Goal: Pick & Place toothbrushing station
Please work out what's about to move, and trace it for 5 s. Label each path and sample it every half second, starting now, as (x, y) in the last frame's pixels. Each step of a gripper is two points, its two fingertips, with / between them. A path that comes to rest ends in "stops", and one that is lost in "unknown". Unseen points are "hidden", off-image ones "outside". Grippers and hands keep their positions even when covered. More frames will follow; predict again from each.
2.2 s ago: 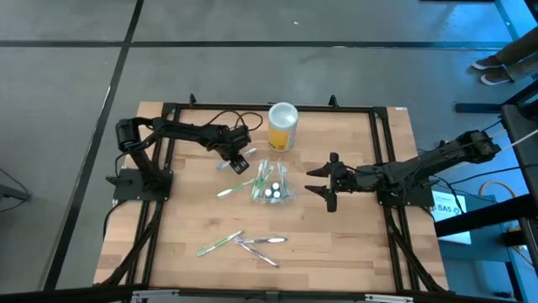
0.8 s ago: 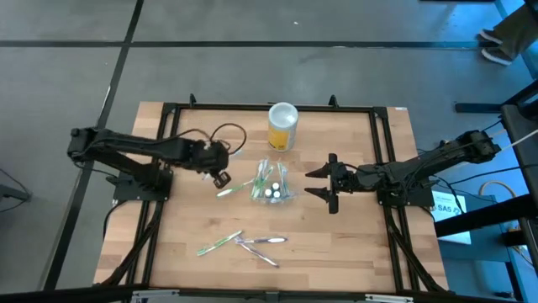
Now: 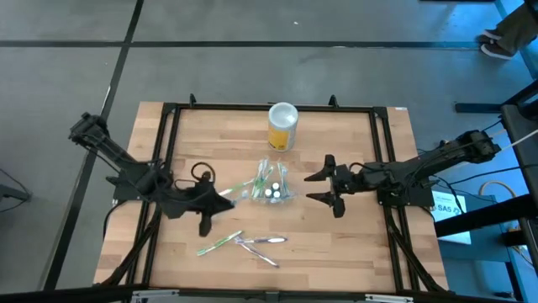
blue and white toothbrush: (229, 206) (250, 215) (263, 213) (269, 212) (269, 213) (269, 213) (269, 213) (272, 212) (287, 202) (294, 180) (293, 175)
robot's left gripper: (235, 204)/(235, 205) (263, 216)/(263, 217) (280, 215)/(280, 216) (281, 215)/(281, 216) (281, 215)/(281, 216) (281, 212)/(281, 214) (281, 211)/(280, 219) (281, 213)/(278, 226) (276, 210)/(274, 224) (259, 201)/(259, 215) (256, 199)/(256, 212)
robot's right gripper: (306, 196)/(304, 181) (306, 205)/(302, 188) (294, 219)/(289, 197) (277, 220)/(274, 200) (276, 215)/(274, 206) (275, 211)/(275, 210) (275, 211)/(275, 210) (277, 212)/(277, 211) (293, 198)/(293, 197) (293, 169)/(293, 168) (288, 173)/(288, 172)

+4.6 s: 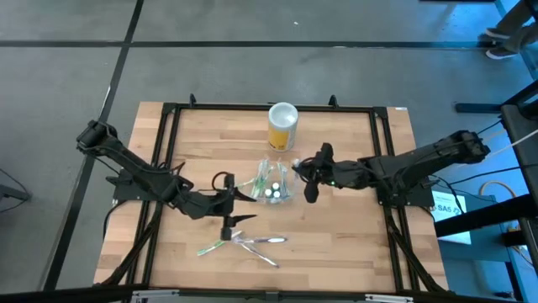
blue and white toothbrush: (295, 175) (293, 175) (283, 178) stops
robot's left gripper: (257, 201)/(257, 215) (256, 199)/(256, 213) (256, 200)/(256, 213) (256, 200)/(256, 213) (256, 200)/(256, 213) (256, 200)/(256, 213) (256, 200)/(256, 213) (256, 200)/(256, 213) (256, 200)/(256, 213) (255, 201)/(255, 214) (242, 204)/(241, 216)
robot's right gripper: (293, 168)/(294, 167) (287, 173)/(288, 172) (285, 176)/(285, 175) (283, 182)/(285, 178) (281, 187)/(287, 175) (285, 188)/(289, 178) (290, 187)/(292, 180) (296, 193)/(298, 189) (298, 197)/(298, 195) stops

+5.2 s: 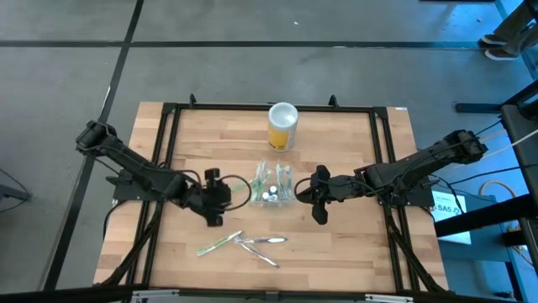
green and white toothbrush: (236, 188) (236, 188) (236, 188) (236, 188) (236, 188) (236, 187) (233, 183) (230, 179) (231, 178) (241, 190) (265, 216)
robot's left gripper: (232, 192)/(233, 203) (224, 177)/(227, 187) (229, 182)/(231, 191) (229, 184)/(232, 193) (230, 186)/(233, 194) (229, 187)/(231, 192) (229, 188)/(229, 189) (220, 180)/(220, 181) (216, 172)/(216, 173) (234, 191)/(234, 192) (263, 218)/(263, 219)
robot's right gripper: (298, 199)/(298, 196) (298, 198)/(298, 197) (298, 198)/(298, 196) (297, 199)/(298, 196) (298, 198)/(298, 197) (297, 198)/(298, 196) (297, 198)/(298, 197) (297, 198)/(298, 197) (295, 200)/(295, 196) (289, 206)/(288, 199) (289, 208)/(286, 194)

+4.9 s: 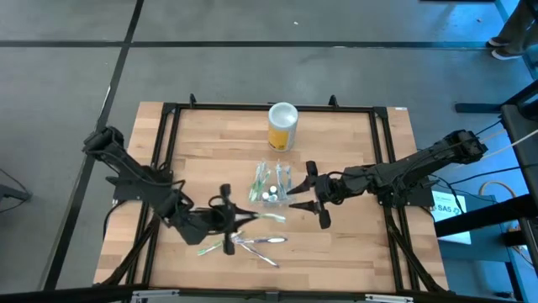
green and white toothbrush: (262, 216) (278, 215) (286, 209) (292, 204) (294, 204) (294, 204) (294, 204) (293, 204) (294, 201) (296, 189) (291, 185)
robot's left gripper: (257, 213)/(257, 214) (274, 214)/(274, 215) (285, 211)/(285, 212) (289, 202)/(289, 204) (289, 202)/(289, 203) (289, 202)/(289, 203) (289, 201)/(289, 203) (288, 202)/(288, 208) (282, 196)/(284, 210) (268, 199)/(270, 212) (250, 187)/(253, 201)
robot's right gripper: (289, 207)/(287, 195) (292, 216)/(287, 198) (293, 219)/(288, 201) (293, 217)/(289, 202) (291, 212)/(290, 205) (289, 204)/(289, 202) (289, 204)/(289, 202) (289, 204)/(289, 202) (289, 203)/(288, 201) (294, 186)/(294, 184) (291, 182)/(292, 180)

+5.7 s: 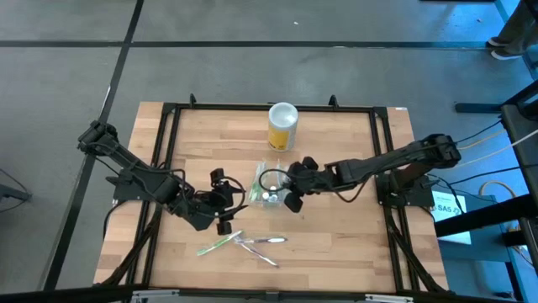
robot's left gripper: (246, 192)/(248, 205) (244, 193)/(246, 206) (244, 193)/(246, 206) (244, 193)/(246, 205) (244, 193)/(246, 205) (242, 206)/(242, 217) (232, 223)/(230, 235) (231, 232)/(228, 243) (243, 232)/(242, 244) (260, 232)/(259, 243) (258, 234)/(256, 244)
robot's right gripper: (284, 185)/(284, 184) (283, 187)/(283, 186) (282, 197)/(287, 187) (285, 197)/(289, 189) (291, 195)/(293, 190) (299, 199)/(300, 194) (302, 200)/(303, 194) (301, 203)/(302, 196) (289, 230)/(288, 224) (294, 245)/(293, 240) (296, 247)/(295, 245)

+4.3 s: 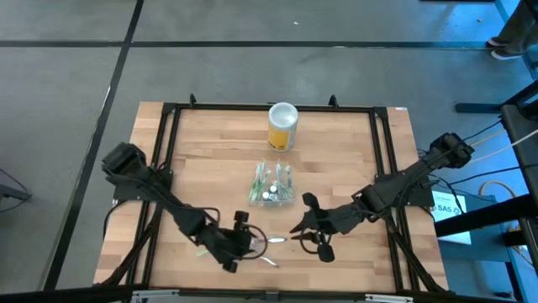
purple and white toothbrush: (262, 241) (262, 241) (262, 238) (262, 233) (263, 237) (266, 242) (274, 239) (283, 237) (297, 224) stops
purple and white toothbrush: (256, 252) (256, 252) (256, 252) (255, 252) (251, 248) (248, 245) stops
robot's left gripper: (258, 239)/(255, 250) (259, 234)/(258, 245) (254, 232)/(252, 243) (254, 230)/(253, 236) (247, 232)/(247, 232) (262, 248)/(262, 249) (280, 251)/(280, 251) (283, 244)/(283, 245) (291, 229)/(291, 229) stops
robot's right gripper: (292, 238)/(291, 233) (296, 248)/(295, 244) (296, 247)/(295, 245) (296, 248)/(295, 244) (300, 255)/(299, 253) (293, 254)/(290, 243) (295, 256)/(293, 249) (297, 250)/(294, 239) (295, 233)/(294, 227) (297, 226)/(297, 222) (296, 223)/(295, 219)

